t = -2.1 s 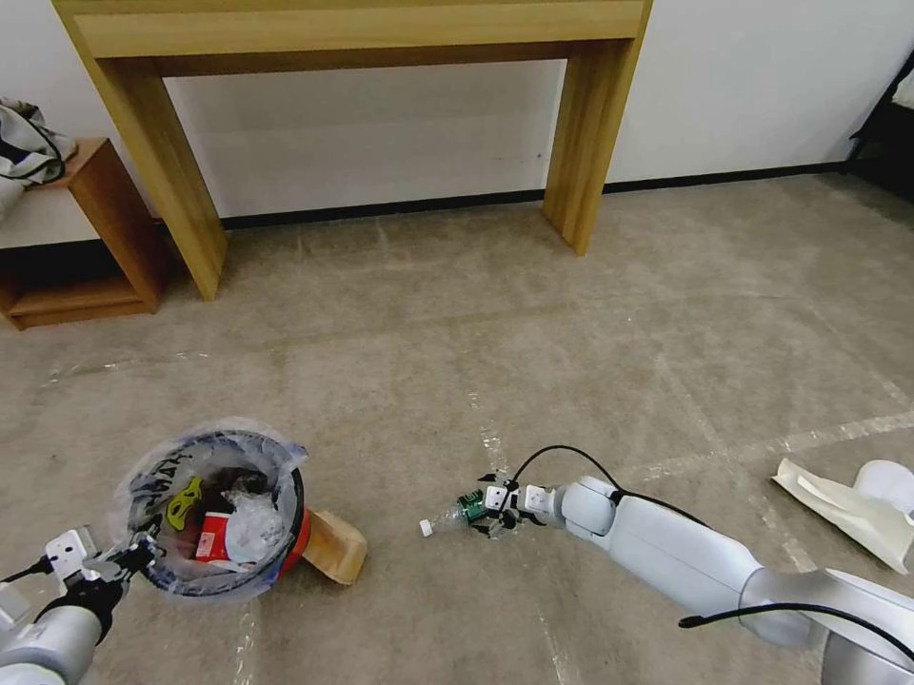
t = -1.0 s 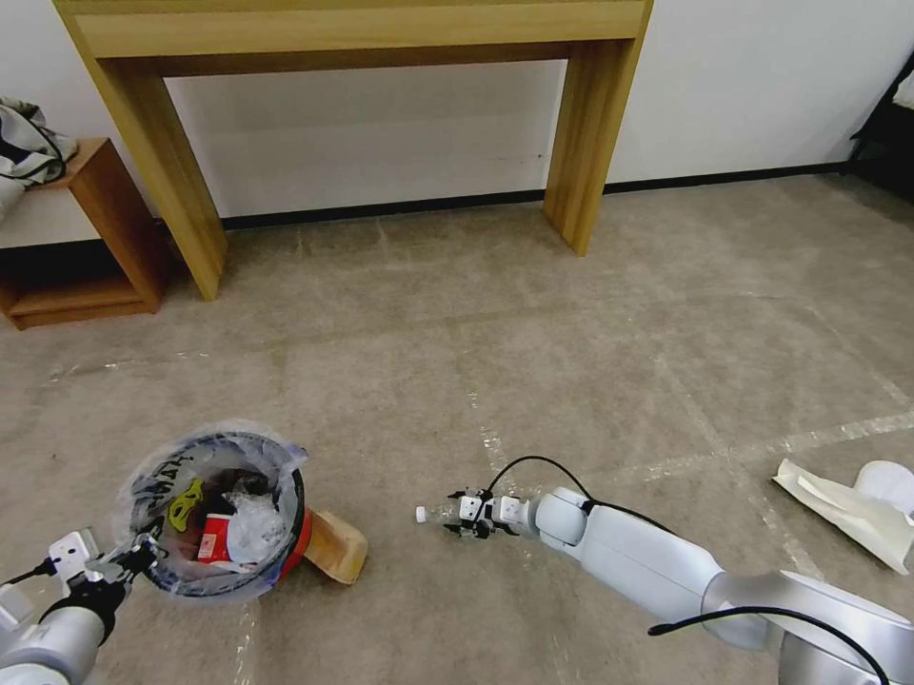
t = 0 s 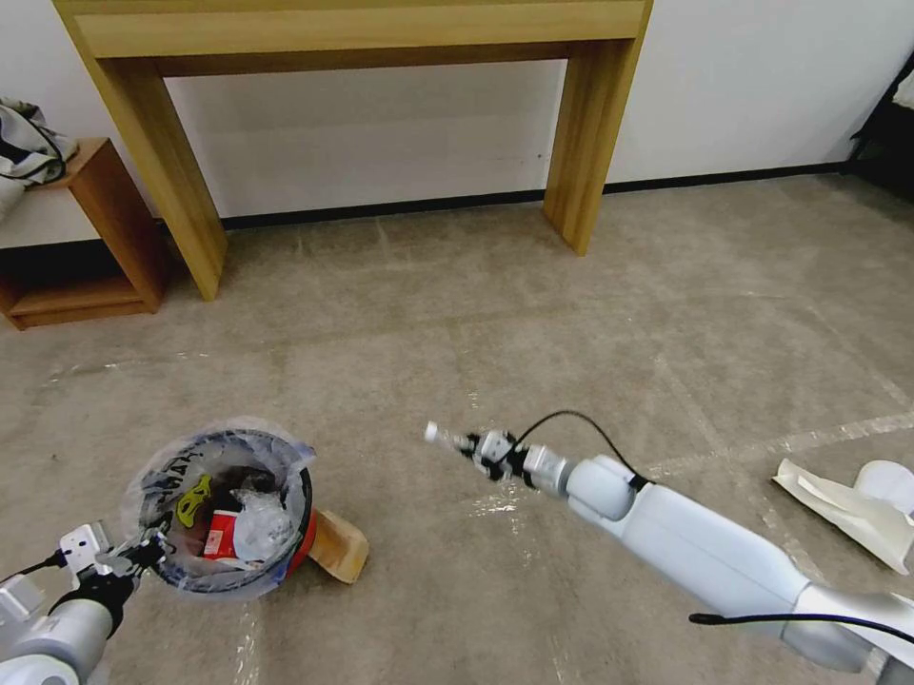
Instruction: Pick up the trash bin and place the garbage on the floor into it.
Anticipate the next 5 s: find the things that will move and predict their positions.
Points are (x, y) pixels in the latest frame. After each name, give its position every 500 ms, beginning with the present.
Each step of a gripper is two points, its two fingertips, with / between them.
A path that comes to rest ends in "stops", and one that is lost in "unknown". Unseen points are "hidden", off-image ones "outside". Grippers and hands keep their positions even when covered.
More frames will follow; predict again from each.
red trash bin with plastic liner: (223, 511) (233, 509) (243, 506) (248, 495) (250, 482) (252, 479) (256, 479) stops
clear plastic bottle with green label: (473, 447) (418, 386) (348, 345) (256, 396) (210, 447) (210, 464) (233, 462) (241, 462) (253, 480) (268, 511) (271, 517)
robot's left gripper: (168, 516)/(169, 516) (176, 510)/(177, 510) (185, 506)/(186, 506) (194, 498)/(195, 498) (190, 485)/(191, 484) (192, 478)/(193, 477) (195, 478)/(196, 477) (197, 479)/(198, 479) (198, 483)/(198, 483) stops
robot's right gripper: (463, 440)/(459, 449) (448, 348)/(441, 356) (354, 333)/(345, 343) (268, 391)/(259, 401) (209, 444)/(199, 456) (216, 459)/(208, 470) (235, 455)/(227, 465) (254, 452)/(244, 466) (268, 431)/(234, 478) (270, 403)/(224, 463) (261, 344)/(206, 402)

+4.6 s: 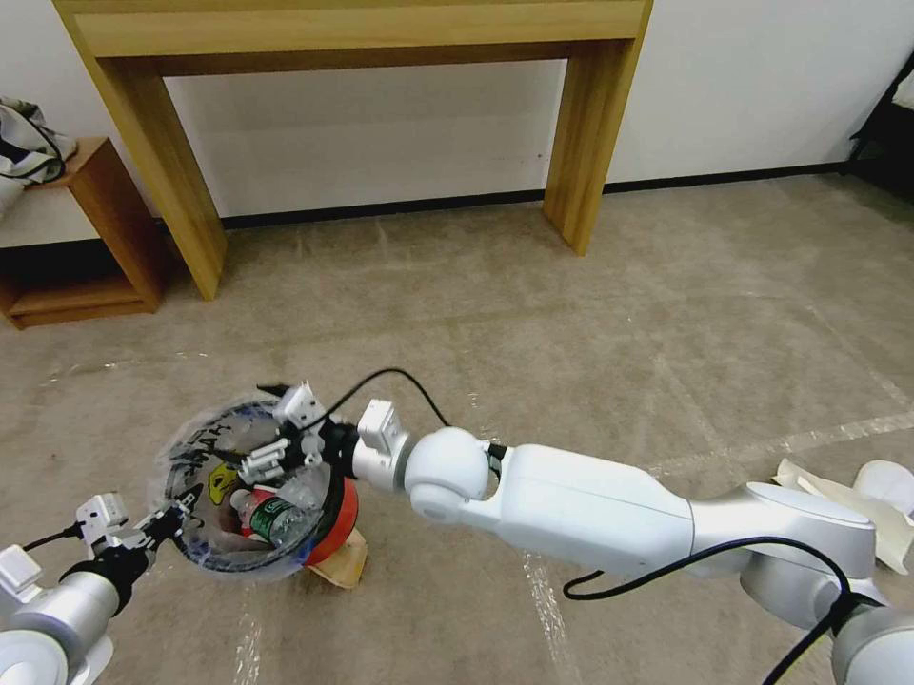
red trash bin with plastic liner: (258, 485) (257, 486) (248, 489) (223, 493) (226, 492) (224, 493) (219, 495) (218, 499) (216, 503) stops
clear plastic bottle with green label: (271, 517) (271, 517) (262, 520) (237, 524) (245, 521) (242, 522) (237, 525) (235, 530) (233, 534) stops
brown paper bag: (330, 549) (330, 549) (330, 549) (330, 549) (330, 549) (340, 544) (367, 534) (409, 526) (442, 524) (475, 522) (488, 521)
robot's left gripper: (197, 488)/(198, 487) (198, 488)/(198, 488) (188, 492)/(189, 492) (162, 496)/(163, 496) (168, 493)/(169, 492) (168, 493)/(169, 493) (160, 500)/(161, 499) (160, 503)/(161, 502) (157, 507)/(158, 507) stops
robot's right gripper: (265, 390)/(216, 450) (262, 337)/(205, 394) (304, 250)/(238, 290) (592, 137)/(525, 149) outside/(825, 210) (905, 320)/(804, 300) (867, 325)/(773, 306) (845, 330)/(755, 313) (834, 330)/(745, 315) (822, 330)/(734, 316) (801, 333)/(715, 322)

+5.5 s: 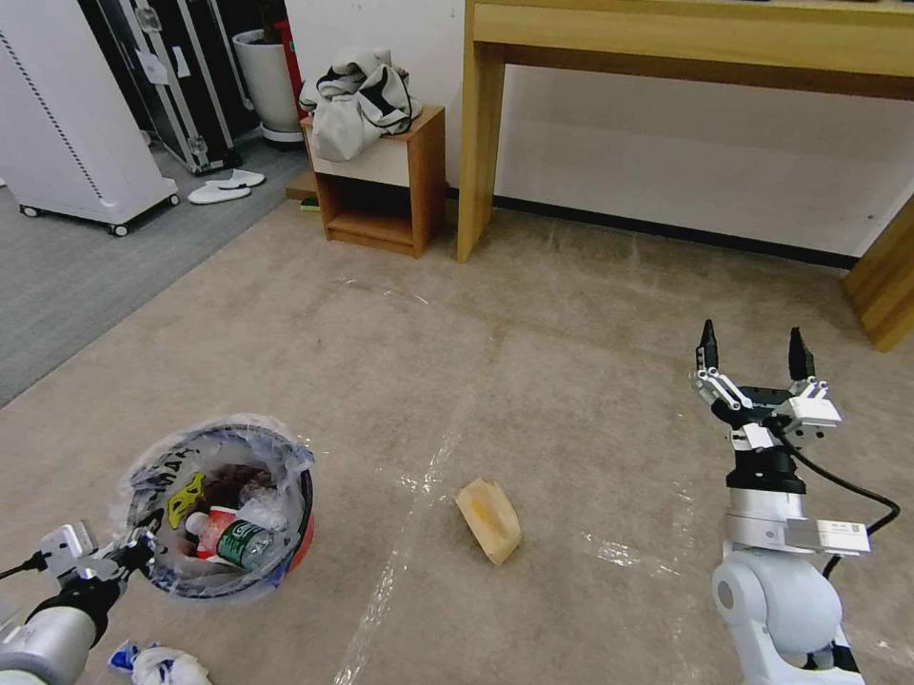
robot's right gripper: (799, 334)/(712, 325) (794, 338)/(708, 329) (784, 341)/(698, 334) (698, 343)/(627, 338) (614, 369)/(554, 383) (547, 418)/(496, 441) (504, 461)/(459, 490) (503, 488)/(463, 517) (515, 487)/(477, 512) (504, 488)/(471, 507) (502, 498)/(479, 511)

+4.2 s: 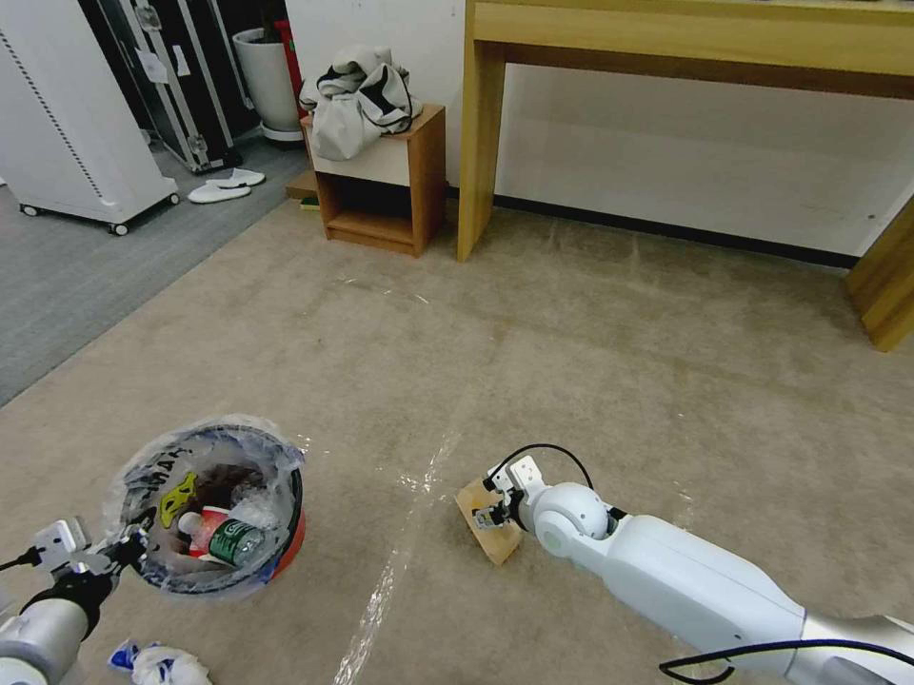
red trash bin with plastic liner: (208, 507) (209, 507) (210, 508) (213, 507) (229, 501) (243, 492) (256, 478) (258, 472) (257, 467) stops
clear plastic bottle with green label: (224, 538) (225, 538) (225, 538) (229, 537) (244, 532) (257, 524) (268, 511) (269, 504) (269, 499) stops
brown paper bag: (488, 521) (490, 521) (492, 521) (492, 513) (491, 471) (448, 420) (344, 354) (281, 395) (240, 452) (250, 462) (262, 468)
robot's left gripper: (151, 511)/(152, 511) (150, 513)/(151, 513) (153, 513)/(154, 512) (156, 513)/(157, 513) (160, 515)/(161, 515) (188, 488)/(189, 488) (199, 473)/(199, 473) (197, 472)/(198, 472) (198, 465)/(199, 464) stops
robot's right gripper: (510, 486)/(474, 509) (502, 493)/(473, 510) (500, 499)/(480, 510) (495, 507)/(491, 509) (499, 491)/(498, 491) (473, 396)/(473, 396) (349, 331)/(348, 331) (248, 376)/(248, 376) (248, 445)/(248, 446) (253, 455)/(252, 455) (262, 459)/(262, 459)

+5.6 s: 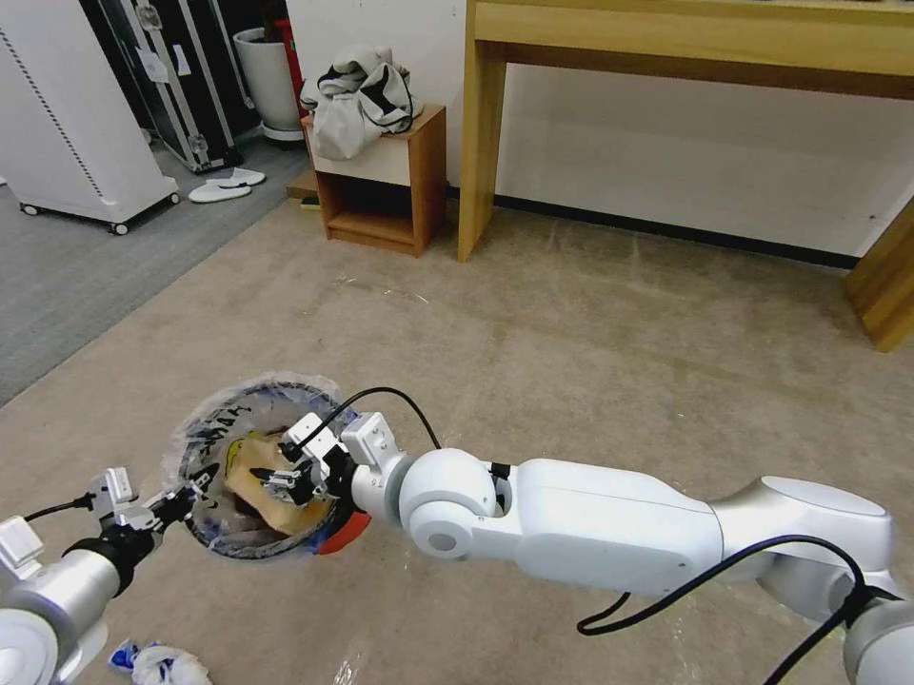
red trash bin with plastic liner: (269, 467) (250, 472) (250, 474) (244, 480) (238, 485) (239, 489) (241, 489) (244, 492) (242, 494) stops
clear plastic bottle with green label: (283, 500) (263, 507) (263, 508) (257, 514) (251, 519) (250, 523) (253, 523) (255, 526) (252, 529) stops
brown paper bag: (274, 484) (269, 479) (274, 481) (270, 487) (267, 492) (267, 497) (269, 496) (271, 499) (268, 501) stops
robot's left gripper: (207, 464)/(208, 463) (200, 470)/(201, 469) (198, 473)/(199, 473) (194, 475)/(195, 474) (180, 480)/(181, 479) (178, 483)/(179, 483) (184, 482)/(185, 481) (184, 485)/(185, 485) (183, 490)/(184, 490) stops
robot's right gripper: (285, 445)/(259, 468) (309, 422)/(254, 469) (313, 407)/(253, 455) (302, 363)/(233, 407) (450, 184)/(381, 192) (748, 146)/(673, 140) (850, 265)/(761, 254) (855, 340)/(753, 327) (784, 390)/(693, 385) (770, 403)/(684, 399) (761, 400)/(676, 397)

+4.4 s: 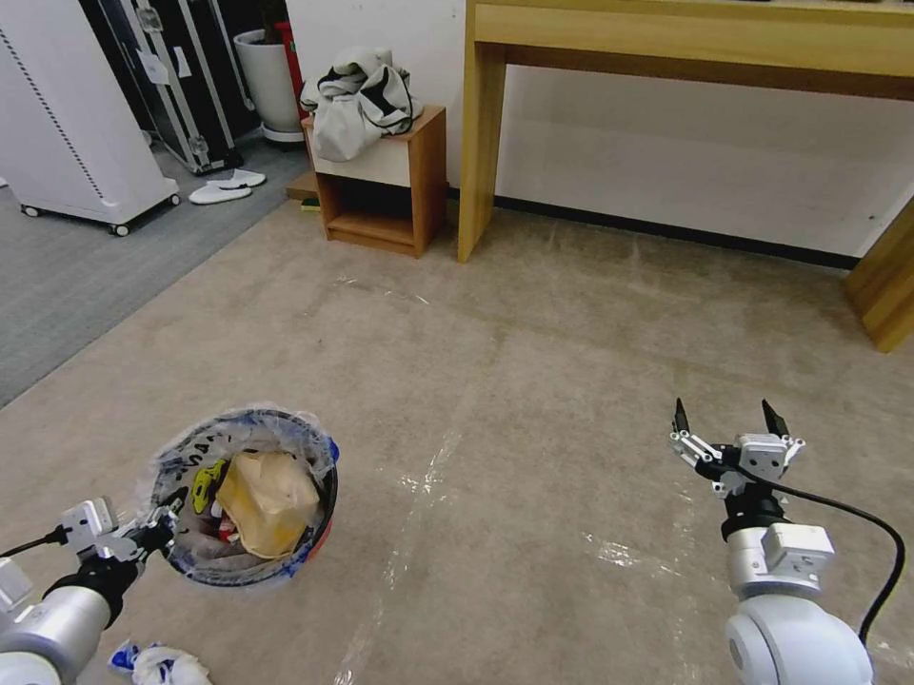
red trash bin with plastic liner: (241, 497) (241, 499) (240, 502) (240, 504) (239, 504) (238, 506) (238, 507) (235, 507) (231, 507) (224, 508) (223, 511)
clear plastic bottle with green label: (250, 531) (249, 533) (248, 535) (247, 537) (246, 537) (246, 538) (245, 540) (242, 541) (238, 541) (233, 542) (230, 545)
brown paper bag: (267, 504) (267, 506) (266, 508) (266, 510) (266, 510) (265, 511) (264, 512) (261, 512) (256, 512) (250, 514) (247, 517)
robot's left gripper: (183, 491)/(183, 491) (186, 495)/(186, 494) (180, 498)/(181, 497) (180, 499)/(181, 498) (180, 499)/(181, 499) (179, 500)/(180, 500) (179, 501)/(180, 501) (174, 502)/(175, 501) (173, 504)/(174, 503) (165, 506)/(166, 506) (163, 508)/(164, 508)
robot's right gripper: (767, 405)/(681, 401) (762, 400)/(678, 397) (760, 400)/(676, 397) (761, 398)/(676, 396) (757, 398)/(674, 395) (751, 399)/(670, 397) (751, 399)/(669, 397) stops

